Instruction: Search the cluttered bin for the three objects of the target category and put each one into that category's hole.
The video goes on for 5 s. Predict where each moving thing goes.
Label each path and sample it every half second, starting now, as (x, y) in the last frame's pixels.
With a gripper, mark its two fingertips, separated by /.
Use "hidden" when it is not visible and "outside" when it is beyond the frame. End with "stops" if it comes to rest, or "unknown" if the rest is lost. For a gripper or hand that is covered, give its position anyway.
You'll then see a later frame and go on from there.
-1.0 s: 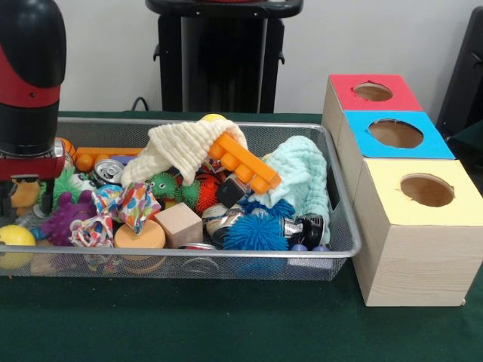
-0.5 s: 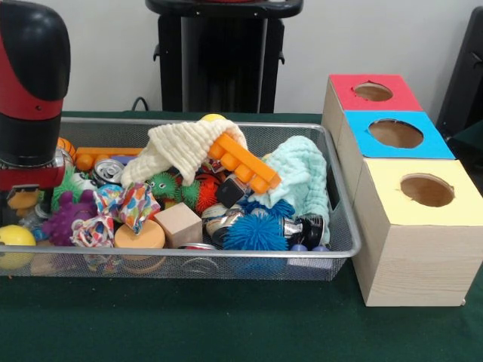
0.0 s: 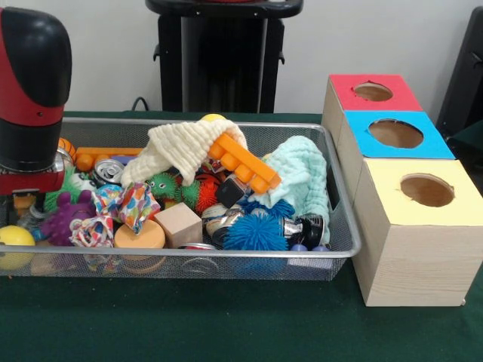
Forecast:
crushed clear plastic bottle: (39, 225) (39, 222) (52, 198) (89, 155) (151, 107) (245, 83) (300, 76) (340, 74) (349, 85) (357, 96) (361, 101)
green spiky ball: (62, 191) (60, 189) (76, 176) (72, 179) (67, 184) stops
gripper: (35, 228)/(6, 232) (21, 229)/(10, 231) (32, 212)/(24, 212) (52, 174)/(46, 175) (105, 134)/(99, 135) (197, 99)/(191, 101) (268, 89)/(262, 89) (311, 83)/(305, 84) (325, 89)/(320, 90) (335, 105)/(329, 105) (340, 112)/(335, 113)

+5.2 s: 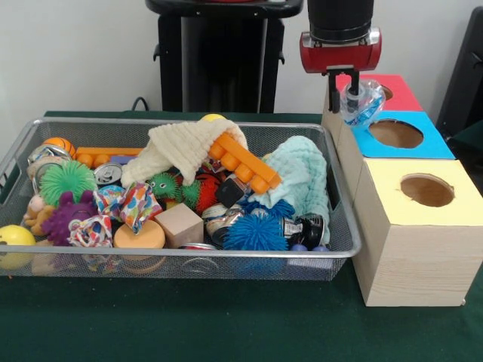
crushed clear plastic bottle: (362, 103) (372, 100) (392, 104) (400, 118) (419, 118) (418, 118) (408, 110) (396, 107) (391, 123) hidden hidden
gripper: (341, 111)/(336, 111) (352, 107)/(347, 107) (373, 112)/(368, 112) (377, 126)/(372, 126) (400, 125)/(372, 126) (399, 125)/(371, 126) (390, 112)/(363, 113) (380, 92)/(352, 93) (367, 96)/(339, 95) (352, 119)/(323, 117) (339, 131)/(311, 128)

